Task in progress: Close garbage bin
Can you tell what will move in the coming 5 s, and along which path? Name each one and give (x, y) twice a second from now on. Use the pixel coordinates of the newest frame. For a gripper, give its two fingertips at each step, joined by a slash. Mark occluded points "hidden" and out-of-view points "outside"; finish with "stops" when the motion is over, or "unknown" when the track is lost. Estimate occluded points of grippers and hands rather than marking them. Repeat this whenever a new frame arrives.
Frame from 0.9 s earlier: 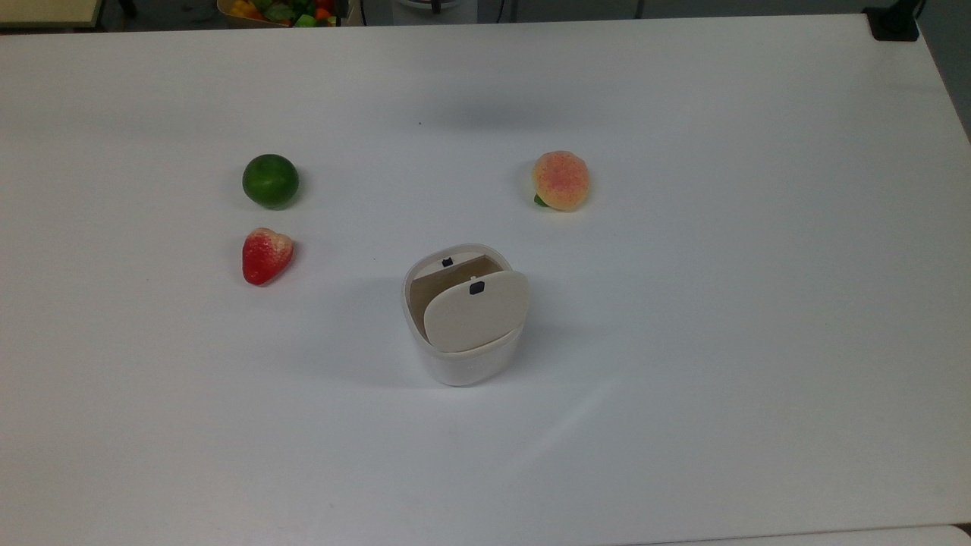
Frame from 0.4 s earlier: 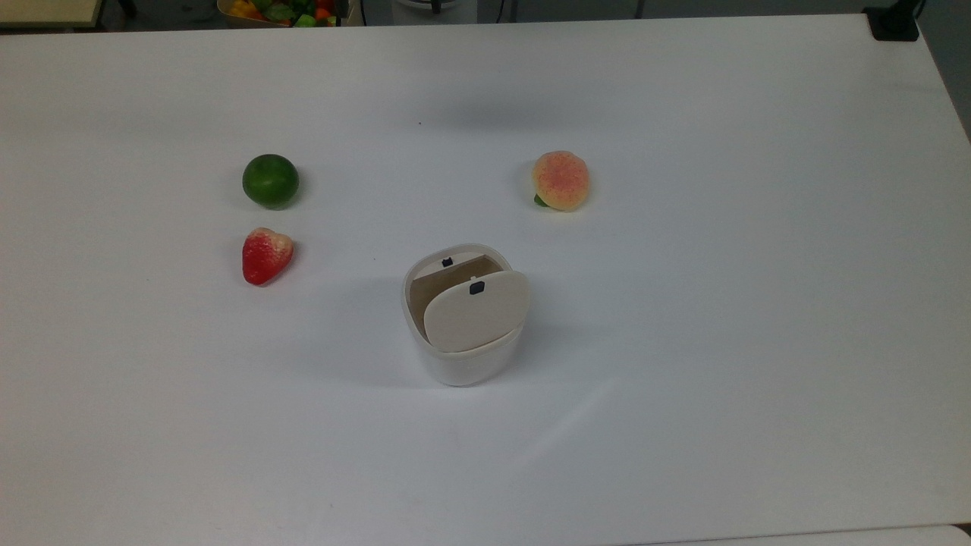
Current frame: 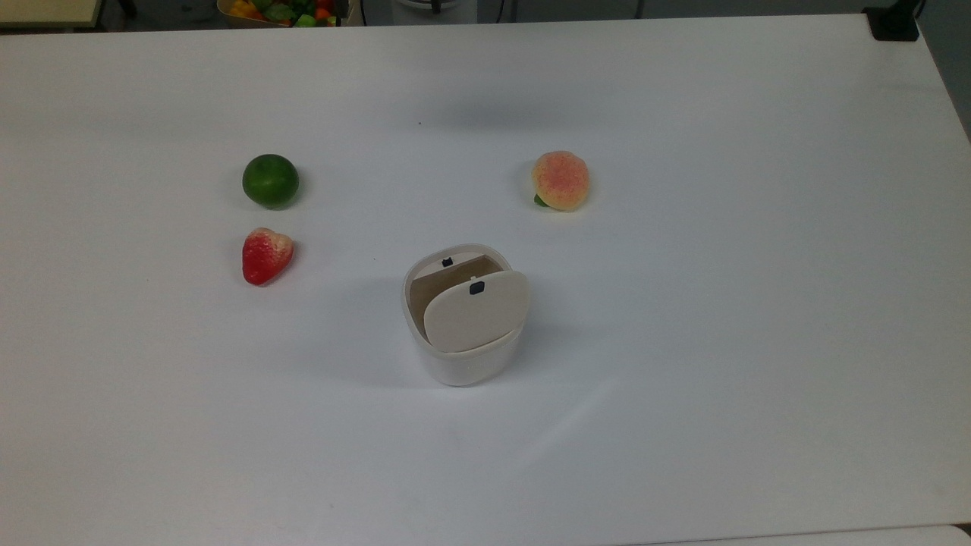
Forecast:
gripper: (350, 14)/(434, 11) (355, 17)/(431, 14) (391, 28)/(395, 27) (394, 39)/(394, 39) (401, 78)/(402, 78) (421, 153)/(422, 153) (463, 233)/(464, 233) (480, 284)/(481, 284) (479, 311)/(480, 311) (468, 313)/(469, 313) (458, 276)/(459, 276)

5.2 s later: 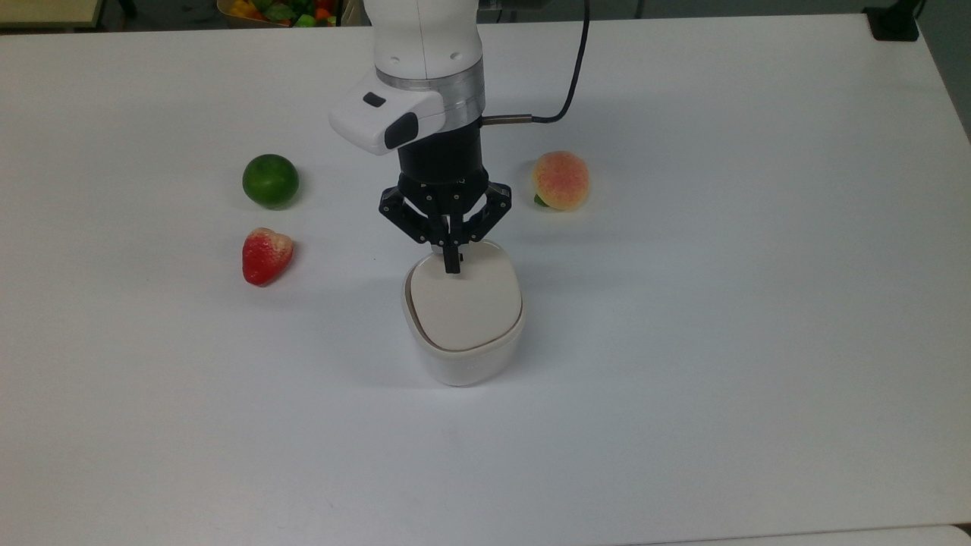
gripper: (454, 269)/(455, 269) (448, 266)/(449, 266) (449, 264)/(450, 264) (449, 264)/(450, 264) (449, 264)/(450, 264) (434, 234)/(435, 234) (402, 128)/(412, 127) (367, 26)/(443, 29) outside (355, 11)/(440, 9) (344, 20)/(428, 19)

